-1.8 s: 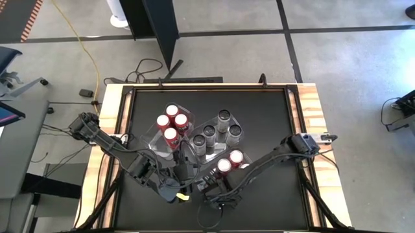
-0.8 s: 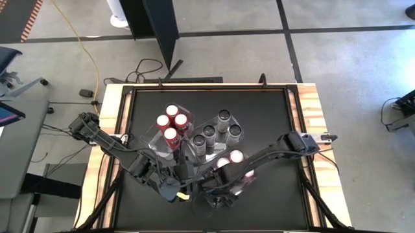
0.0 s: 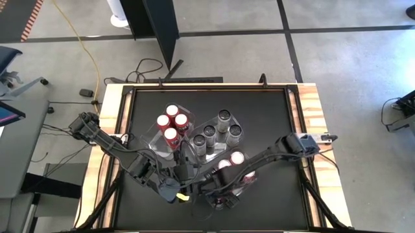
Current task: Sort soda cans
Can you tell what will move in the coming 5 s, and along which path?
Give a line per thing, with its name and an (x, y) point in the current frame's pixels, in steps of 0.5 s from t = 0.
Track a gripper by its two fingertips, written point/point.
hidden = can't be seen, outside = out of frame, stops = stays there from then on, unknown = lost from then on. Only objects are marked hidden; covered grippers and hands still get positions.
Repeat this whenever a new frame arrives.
red soda can: (225, 193) hidden (225, 182) (227, 177) (225, 175) (224, 173) (222, 171) (221, 170) (221, 170) (221, 172) (219, 179)
left gripper: (176, 150)/(196, 166) (176, 150)/(196, 166) (174, 149)/(196, 166) (166, 151)/(193, 169) (190, 163)/(202, 181) (207, 169)/(210, 187) (212, 167)/(215, 183) (214, 167)/(216, 180) (215, 167)/(217, 179) (215, 168)/(217, 180) (215, 172)/(215, 188)
right gripper: (220, 187)/(228, 199) (218, 183)/(226, 195) (219, 178)/(228, 191) (222, 170)/(230, 185) (221, 168)/(229, 183) (220, 166)/(227, 181) (219, 164)/(226, 179) (217, 162)/(225, 178) (217, 162)/(225, 179) (220, 164)/(222, 188) (228, 170)/(222, 195)

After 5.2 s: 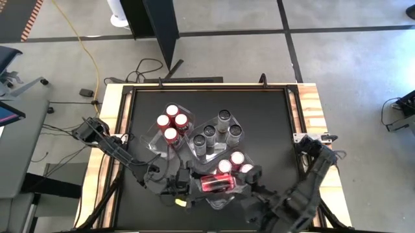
red soda can: (218, 183) (215, 195) (212, 199) (213, 197) (212, 197) (212, 199) (217, 199) (227, 191) hidden hidden hidden
left gripper: (214, 174)/(213, 192) (213, 184)/(210, 206) (211, 188)/(207, 210) (212, 186)/(207, 208) (213, 186)/(207, 208) (214, 185)/(207, 210) (213, 181)/(207, 206) (205, 179)/(199, 205) (198, 185)/(192, 211) (192, 192)/(185, 219) (192, 192)/(186, 219)
right gripper: (232, 173)/(225, 196) (241, 183)/(236, 205) (226, 186)/(224, 211) (216, 183)/(211, 208) (212, 185)/(209, 208) (212, 188)/(208, 208) (216, 188)/(211, 208) (225, 182)/(227, 199) (227, 179)/(233, 194) (228, 177)/(237, 190) (229, 177)/(237, 190)

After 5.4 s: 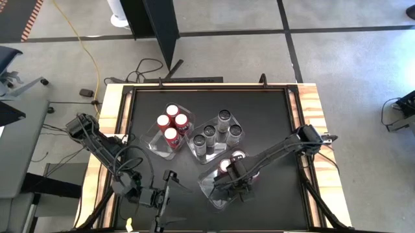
left gripper: (193, 192)/(187, 219) (193, 192)/(187, 219) (193, 192)/(187, 219) (195, 192)/(189, 219) (195, 180)/(194, 182) (180, 156)/(180, 157) (180, 138)/(180, 140) (172, 135)/(172, 137) (164, 132)/(164, 133) (159, 130)/(159, 132) (160, 132)/(160, 133)
right gripper: (230, 177)/(238, 189) (228, 175)/(239, 191) (228, 175)/(240, 191) (229, 173)/(238, 191) (249, 179)/(246, 193) (239, 197)/(238, 199) (226, 161)/(227, 163) (239, 150)/(239, 152) (251, 139)/(251, 140) (259, 133)/(259, 134) (259, 134)/(259, 136)

